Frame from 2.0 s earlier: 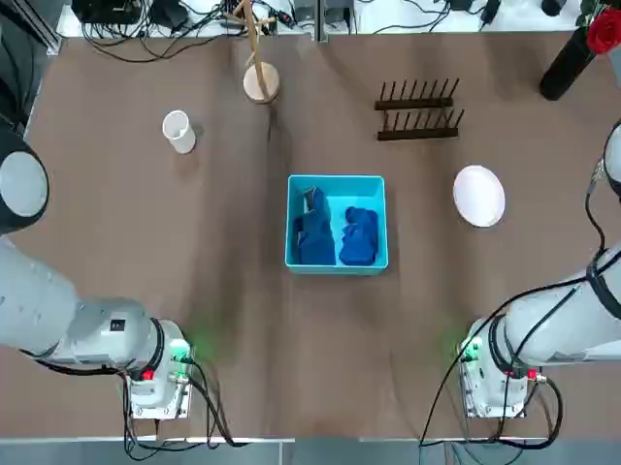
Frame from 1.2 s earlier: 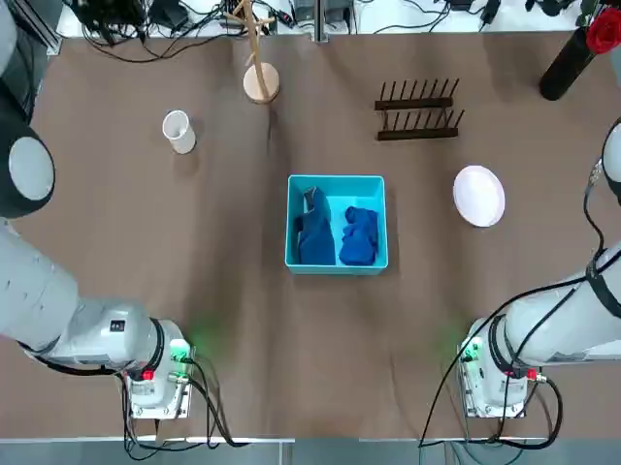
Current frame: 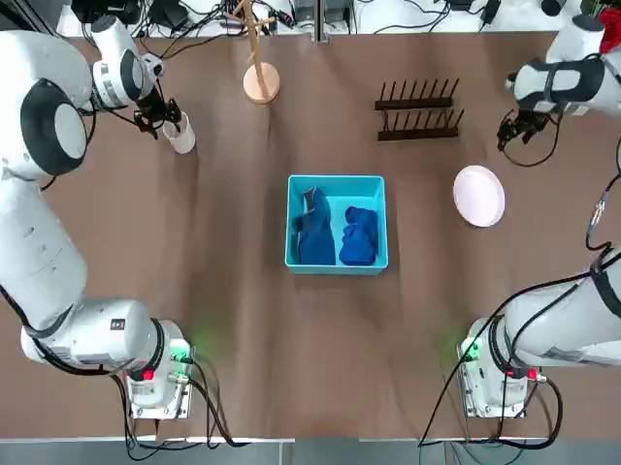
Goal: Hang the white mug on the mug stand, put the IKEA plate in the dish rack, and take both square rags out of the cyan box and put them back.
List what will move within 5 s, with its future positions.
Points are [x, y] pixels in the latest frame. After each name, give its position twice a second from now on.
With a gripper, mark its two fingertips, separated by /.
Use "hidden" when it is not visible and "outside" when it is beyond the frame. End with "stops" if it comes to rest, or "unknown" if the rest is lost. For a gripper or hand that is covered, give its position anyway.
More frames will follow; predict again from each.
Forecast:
white mug: [180, 132] [183, 129] [190, 104] [198, 74] [206, 44] [215, 35] [222, 32] [230, 38] [235, 43] stops
pale pink plate: [479, 196] [479, 196] [478, 192] [476, 188] [475, 184] [484, 173] [511, 116] [504, 75] [490, 62] [487, 65] [475, 73]
left gripper: [180, 130]/[156, 139] [174, 128]/[166, 130] [180, 101]/[175, 102] [188, 68]/[184, 70] [197, 35]/[193, 37] [208, 23]/[204, 26] [215, 21]/[211, 24] [223, 24]/[219, 27] [230, 28]/[217, 40] [221, 39]/[211, 54] [239, 87]/[217, 80]
right gripper: [501, 149]/[524, 143] [489, 169]/[504, 168] [487, 172]/[498, 173] [488, 171]/[496, 173] [490, 171]/[494, 173] [502, 155]/[506, 158] [536, 98]/[539, 101] [521, 42]/[526, 45] [494, 23]/[498, 25] [482, 29]/[487, 31] [468, 40]/[473, 42]

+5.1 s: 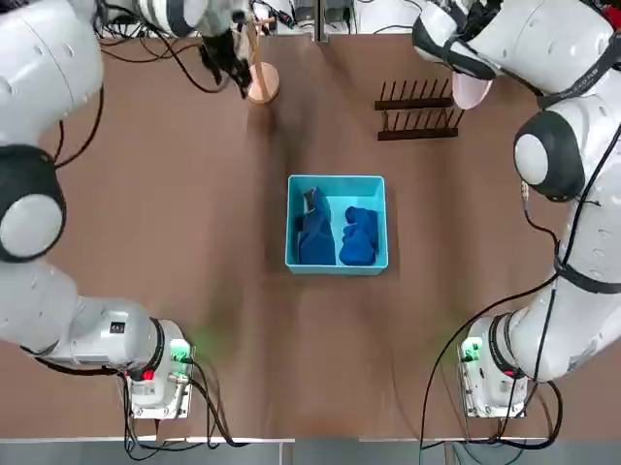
pale pink plate: [473, 75] [469, 82] [465, 88] [463, 90] [461, 94] stops
dark blue rag with grey edge: [314, 230] [314, 230] [314, 230] [314, 230] [315, 231] [315, 228] [315, 216] [277, 186] [238, 171] [198, 159] [193, 163]
left gripper: [244, 98]/[218, 85] [290, 153]/[264, 143] [328, 202]/[301, 195] [330, 214]/[304, 211] [327, 213]/[309, 212] [319, 204]/[315, 204] [317, 182]/[312, 182] [286, 148]/[281, 148] [248, 135]/[244, 135] [209, 127]/[205, 128] [205, 139]/[201, 140]
right gripper: [465, 43]/[470, 45] [460, 51]/[465, 53] [456, 59]/[460, 61] [454, 63]/[459, 65] [452, 68]/[457, 70] [450, 71]/[458, 73] [446, 71]/[462, 75] [440, 54]/[464, 59] [456, 41]/[485, 42] [477, 28]/[511, 24] [476, 23]/[511, 20]

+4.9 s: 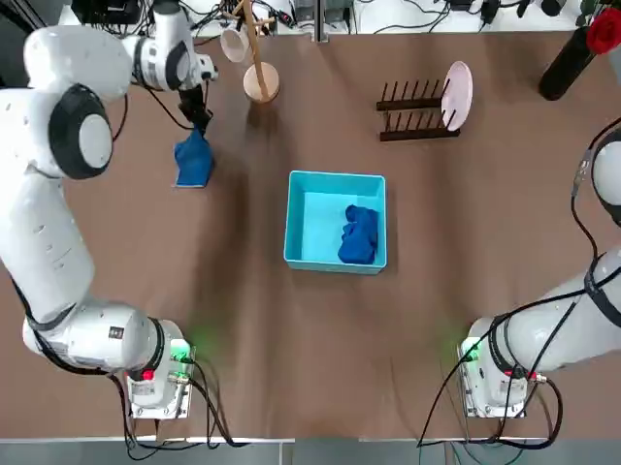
dark blue rag with grey edge: [193, 161] [181, 174] [166, 181] [174, 179] [183, 178] [183, 177] [168, 177] [154, 177] [139, 178] [129, 152] [161, 139]
bright blue rag: [359, 235] [359, 235] [359, 235] [359, 235] [359, 235] [362, 226] [368, 201] [374, 177] [404, 150] [435, 148] [450, 158]
left gripper: [204, 134]/[200, 135] [192, 152]/[188, 153] [176, 155]/[172, 156] [189, 152]/[185, 153] [202, 150]/[198, 151] [200, 148]/[196, 149] [177, 149]/[173, 150] [154, 150]/[150, 151] [139, 146]/[135, 147] [134, 123]/[130, 124] [167, 106]/[163, 107]
right gripper: [484, 23]/[519, 17] [435, 43]/[469, 48] [390, 95]/[419, 100] [374, 141]/[396, 145] [358, 187]/[372, 191] [354, 203]/[363, 206] [367, 174]/[374, 176] [380, 145]/[385, 146] [413, 116]/[418, 118] [444, 117]/[449, 119] [463, 127]/[467, 129]

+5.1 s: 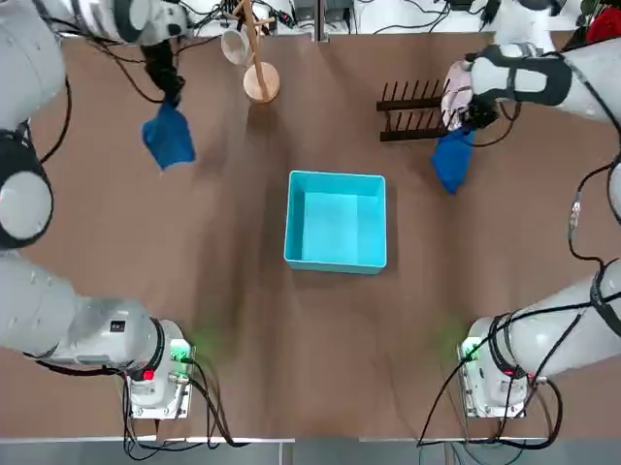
dark blue rag with grey edge: [169, 138] [232, 154] [284, 181] [302, 197] [311, 211] stops
bright blue rag: [452, 160] [487, 159] [490, 172] [474, 177] [453, 180] [486, 180] [487, 158] [484, 106] [441, 136] [398, 166] [354, 197]
left gripper: [176, 103]/[172, 104] [238, 119]/[234, 120] [288, 145]/[283, 145] [308, 164]/[296, 163] [321, 181]/[300, 179] [314, 154]/[284, 145] [271, 78]/[239, 73] outside outside outside outside
right gripper: [466, 129]/[471, 131] [496, 133]/[500, 136] [487, 154]/[492, 156] [467, 159]/[472, 161] [444, 160]/[449, 162] [483, 158]/[488, 160] [494, 124]/[498, 126] [497, 66]/[502, 68] [449, 100]/[454, 102] [401, 134]/[407, 136] [353, 168]/[359, 170]

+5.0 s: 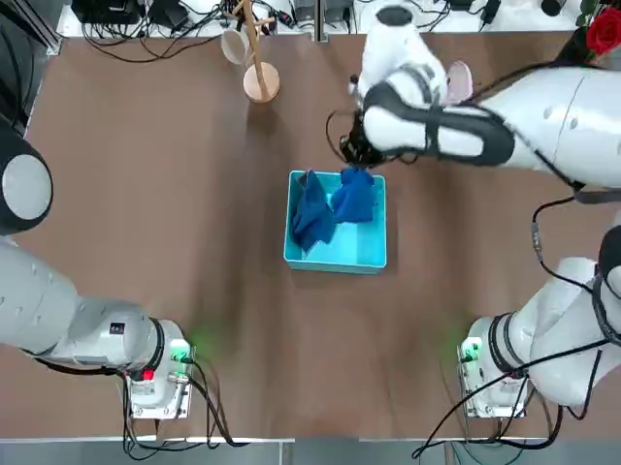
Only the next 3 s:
bright blue rag: [354, 197] [355, 229] stops
right gripper: [353, 168]/[359, 170] [347, 185]/[368, 189] [391, 120]/[418, 123] [426, 68]/[458, 71] outside outside outside

